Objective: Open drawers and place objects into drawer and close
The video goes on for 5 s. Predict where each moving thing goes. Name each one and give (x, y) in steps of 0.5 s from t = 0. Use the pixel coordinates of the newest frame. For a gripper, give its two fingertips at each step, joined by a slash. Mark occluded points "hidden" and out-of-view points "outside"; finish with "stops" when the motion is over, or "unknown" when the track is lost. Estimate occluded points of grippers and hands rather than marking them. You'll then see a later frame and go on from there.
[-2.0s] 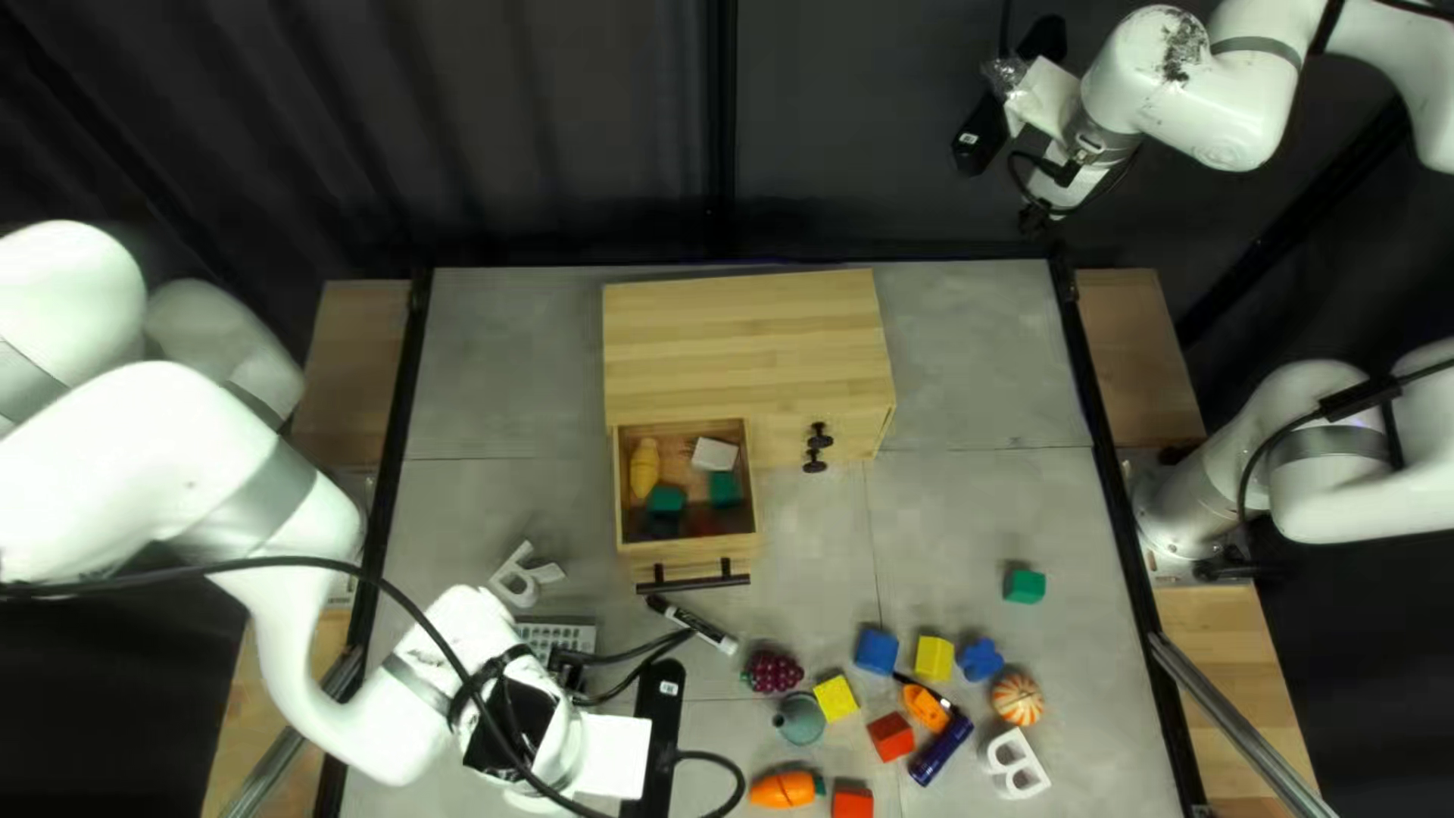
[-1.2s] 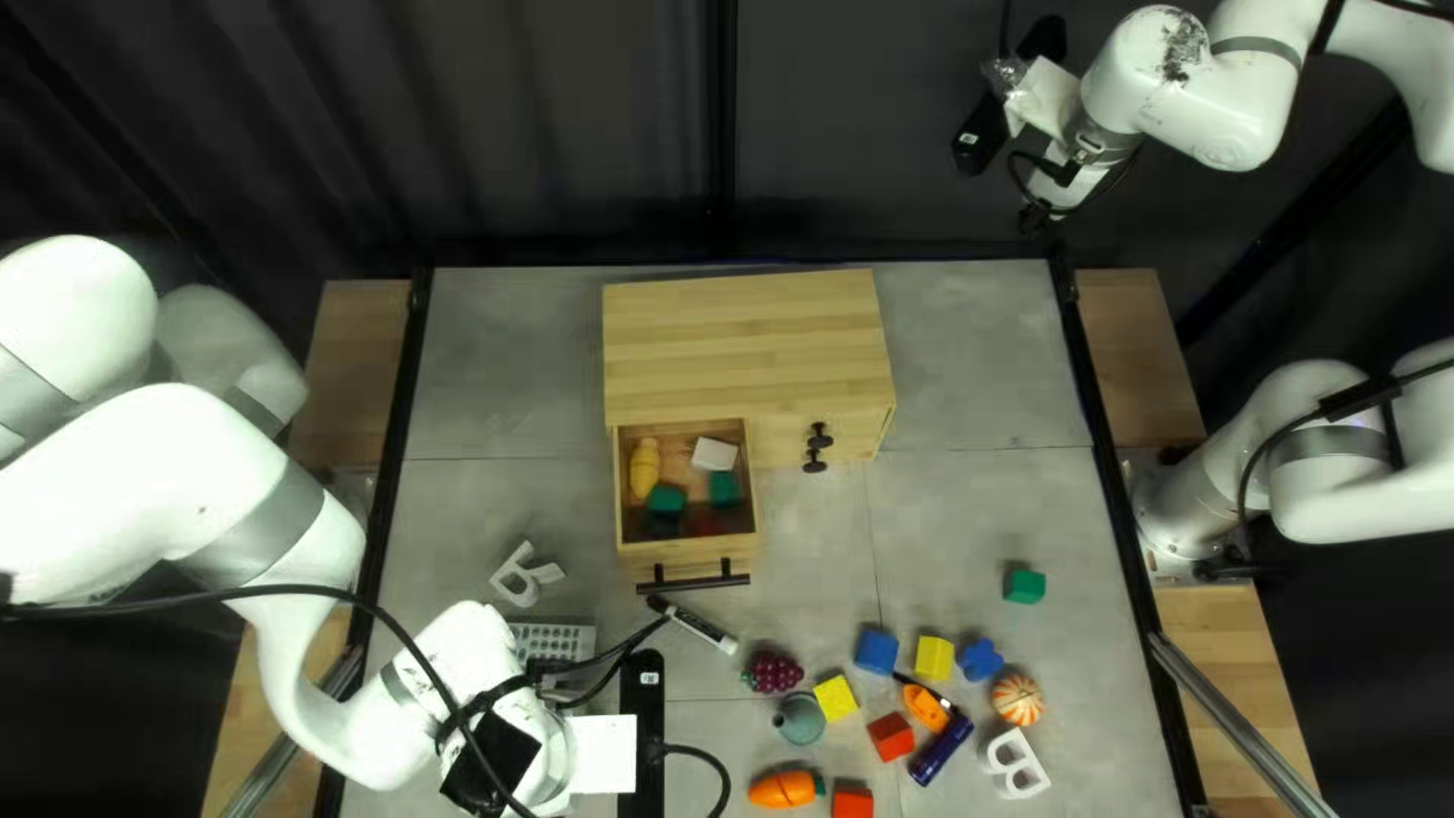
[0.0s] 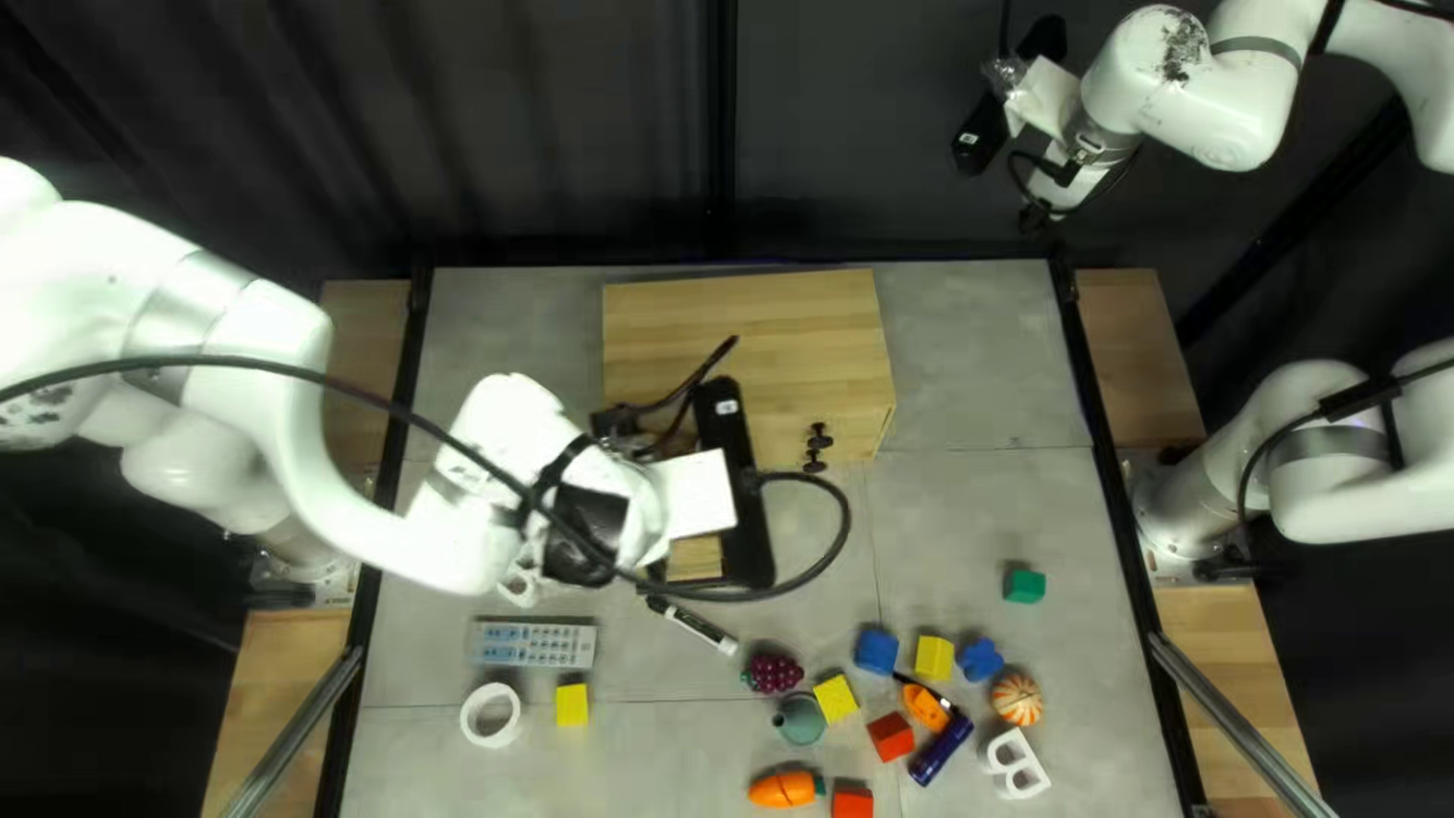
left gripper: (693, 514)/(682, 468) (551, 704)/(575, 604) (495, 768)/(548, 677) (544, 763)/(574, 667) (566, 756)/(575, 658) (572, 750)/(570, 655) (575, 742)/(568, 664) (574, 724)/(569, 685) (593, 673)/(587, 632) (665, 530)/(655, 490) (647, 546)/(648, 498)

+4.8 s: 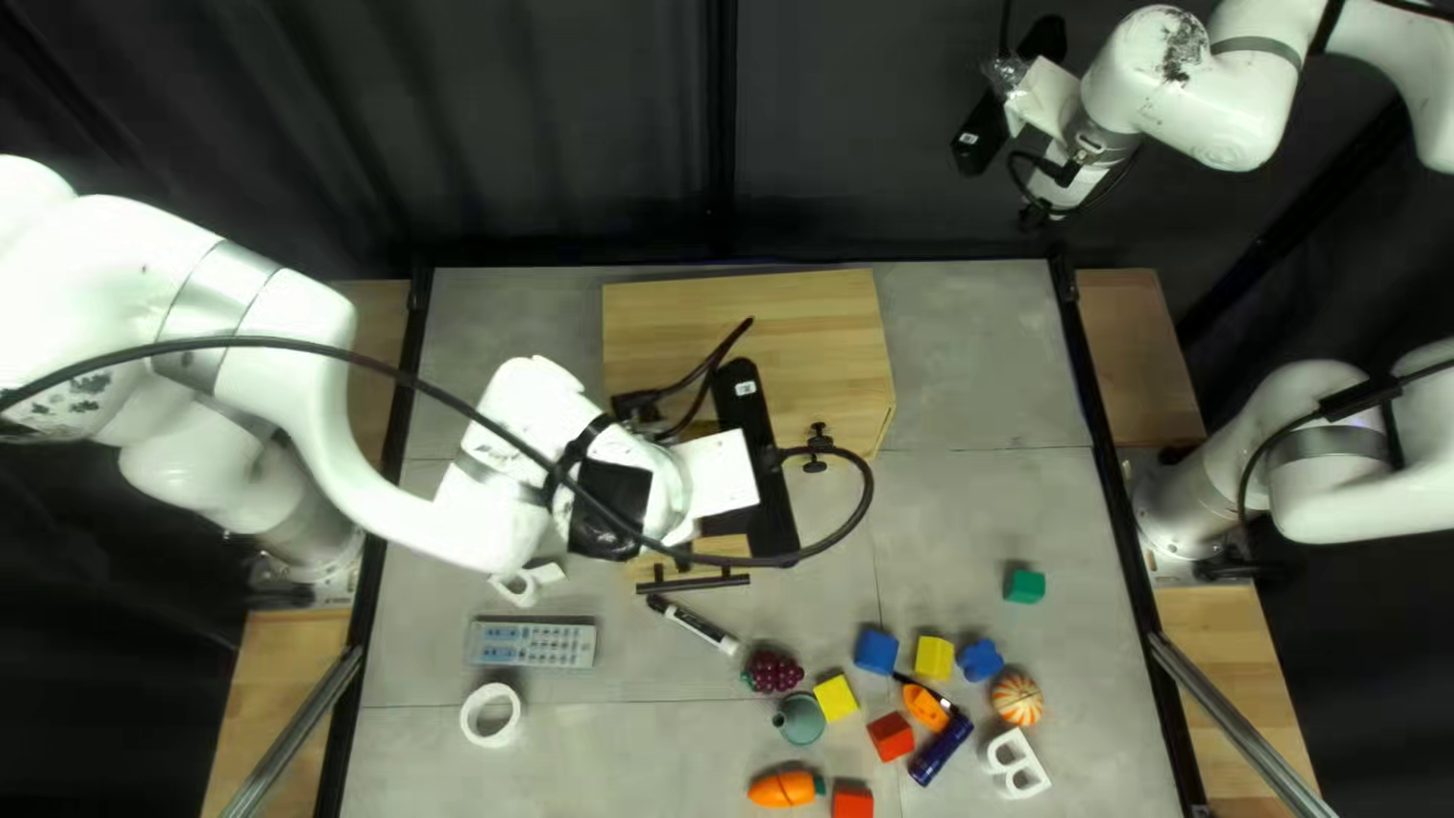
left gripper: (688, 493)/(677, 454) (603, 604)/(616, 545) (518, 715)/(555, 636) (458, 787)/(508, 702) (429, 811)/(479, 738) (420, 816)/(470, 750) stops
right gripper: (1015, 232)/(1059, 159) (1015, 232)/(1059, 159) (1015, 232)/(1059, 159) (1015, 232)/(1059, 159) (1015, 232)/(1059, 159) (1015, 233)/(1058, 159) (993, 261)/(1033, 179) (943, 383)/(968, 278) (987, 485)/(992, 369) (1023, 582)/(1028, 474) (1027, 601)/(1026, 497)

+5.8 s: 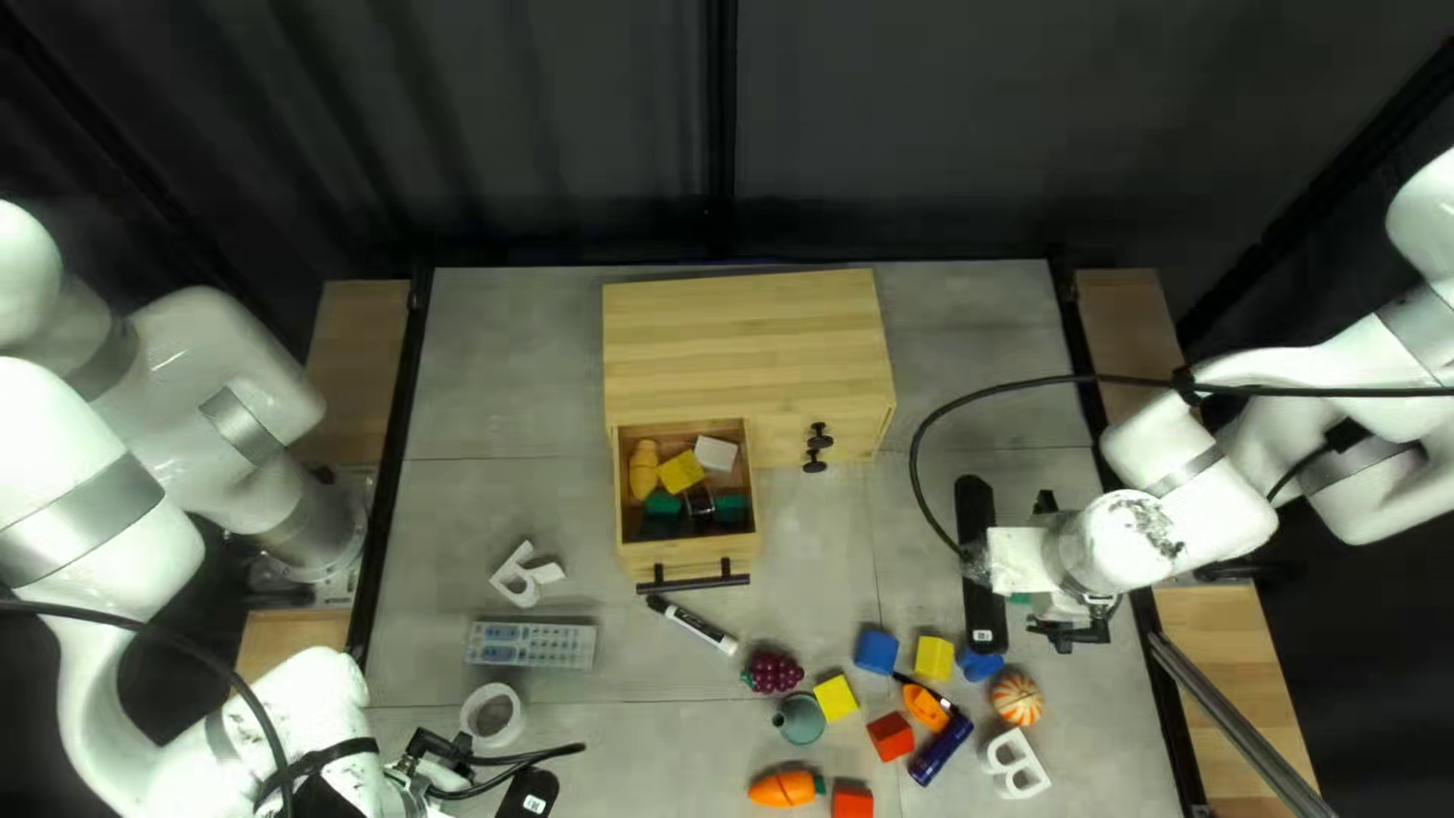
green cube: (1025, 584) (1025, 584) (1025, 583) (1027, 577) hidden hidden hidden hidden (716, 477) stops
right gripper: (1034, 629)/(1022, 532) (1035, 627)/(1021, 535) (1030, 622)/(1019, 544) (1021, 584)/(1016, 547) (967, 527)/(961, 489) (902, 474)/(895, 435) (813, 445)/(803, 407) (782, 465)/(769, 416) (755, 529)/(740, 432) (826, 577)/(833, 466) (858, 609)/(888, 505)

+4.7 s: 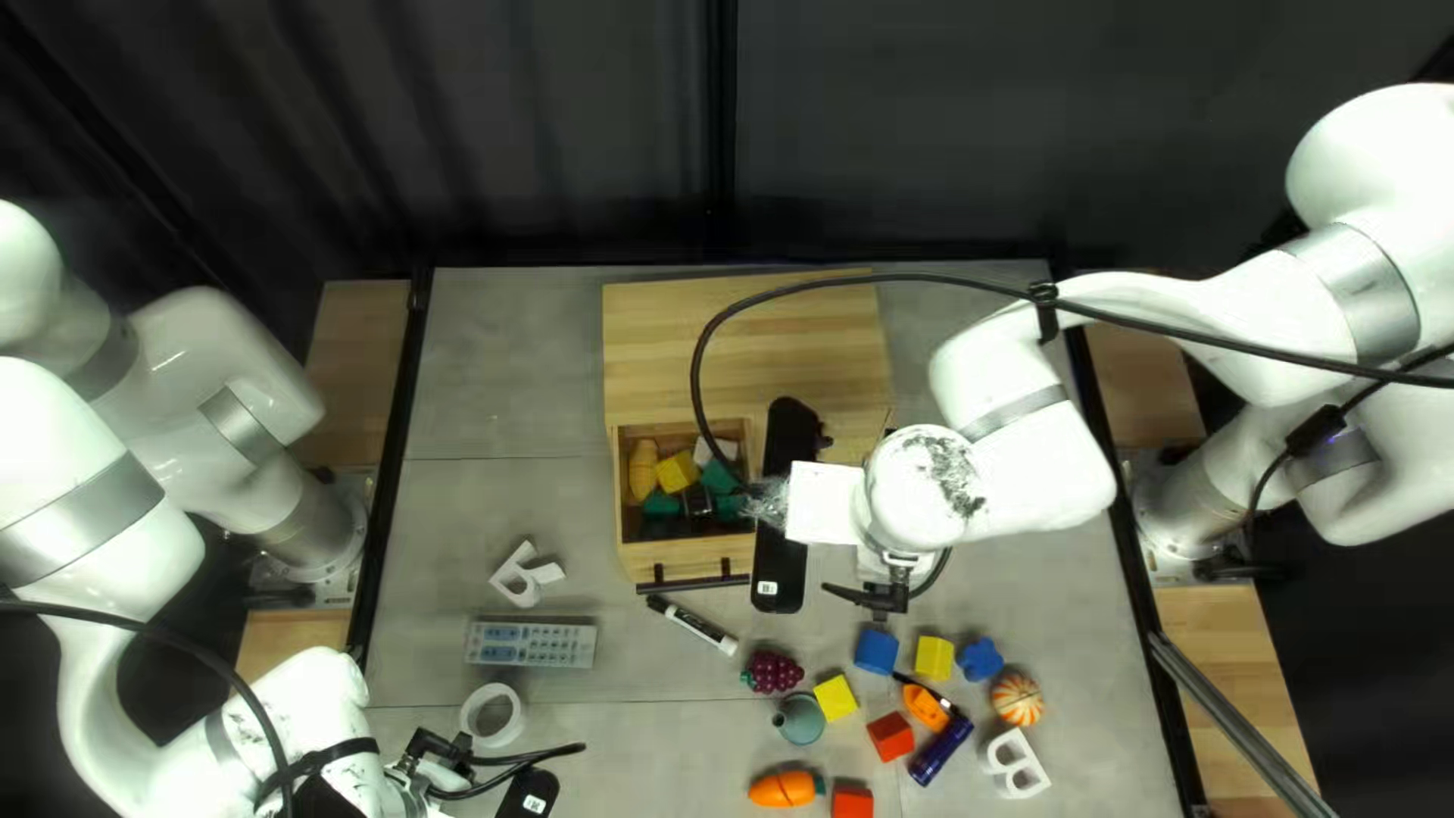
blue cube: (875, 650) (875, 650) hidden hidden hidden hidden (875, 650) (848, 615) (762, 507) (732, 478) (726, 482)
right gripper: (847, 591)/(861, 479) (863, 619)/(902, 520) (865, 650)/(902, 557) (865, 678)/(900, 590) (862, 688)/(892, 607) (865, 678)/(887, 619) (868, 668)/(881, 632) (841, 633)/(857, 595) (755, 527)/(771, 488) (750, 554)/(772, 501) (776, 631)/(807, 560)

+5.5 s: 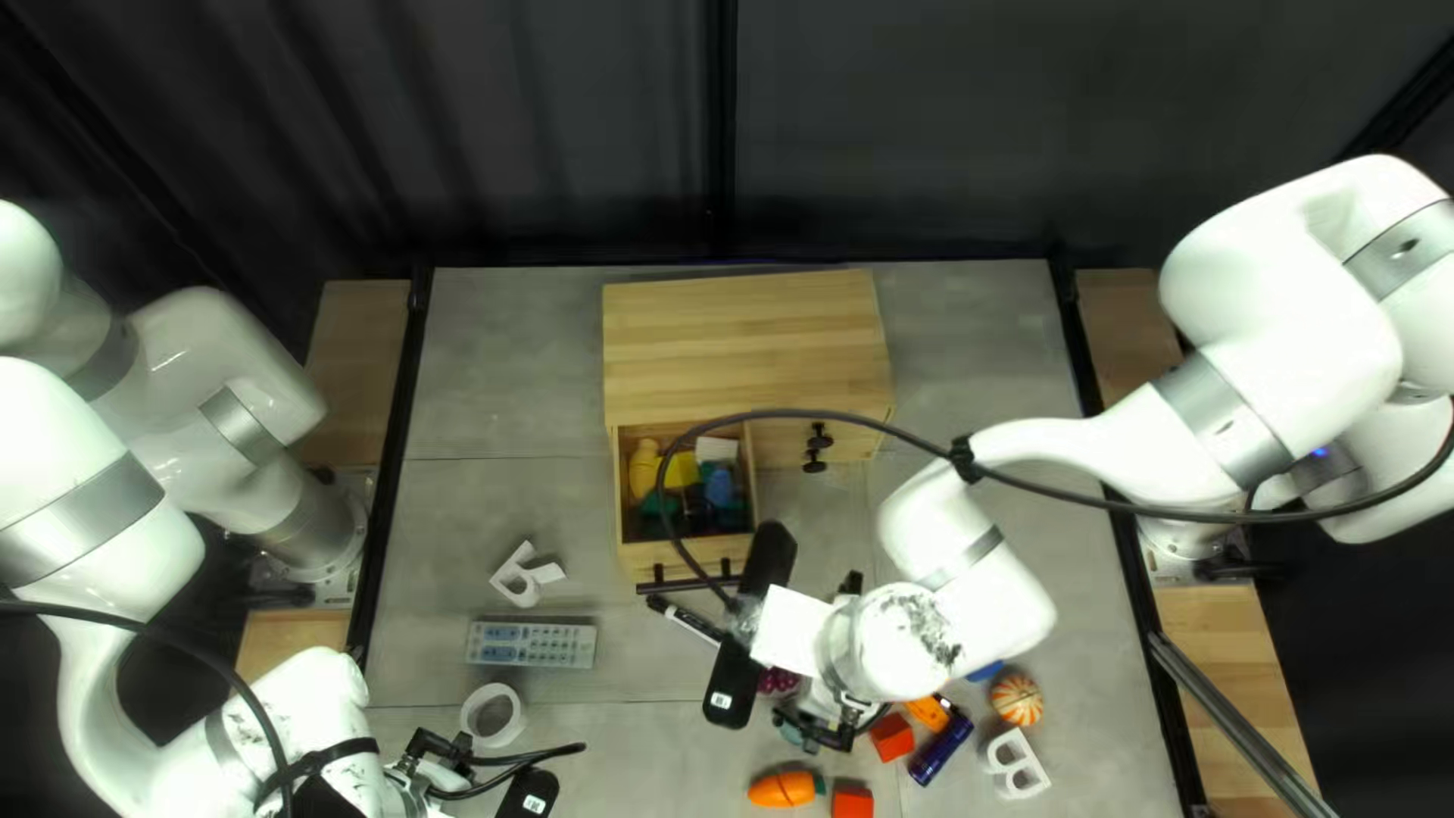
right gripper: (804, 711)/(843, 620) (782, 703)/(814, 614) (766, 701)/(792, 612) (768, 713)/(789, 623) (769, 725)/(786, 634) (773, 731)/(785, 640) (779, 728)/(787, 637) (775, 719)/(786, 628) (770, 717)/(782, 626) (768, 714)/(778, 629) (766, 696)/(773, 648)

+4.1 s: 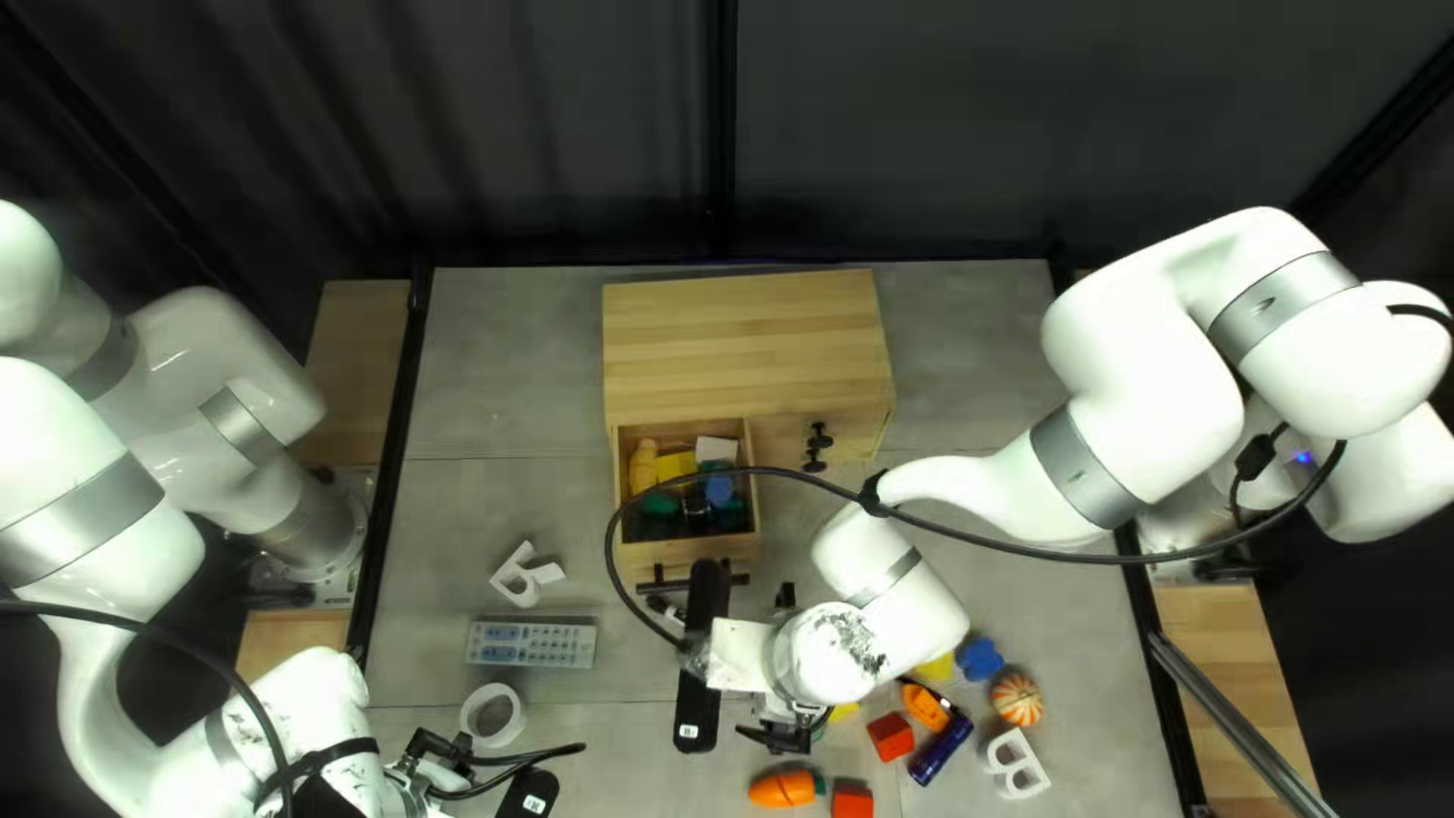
right gripper: (770, 718)/(782, 627) (768, 714)/(777, 629) (766, 693)/(772, 652) (770, 642)/(777, 600) (758, 526)/(765, 479) (698, 495)/(705, 432) (742, 603)/(757, 497) (796, 678)/(775, 582) (850, 753)/(794, 666) (830, 761)/(775, 681) (823, 757)/(770, 680)

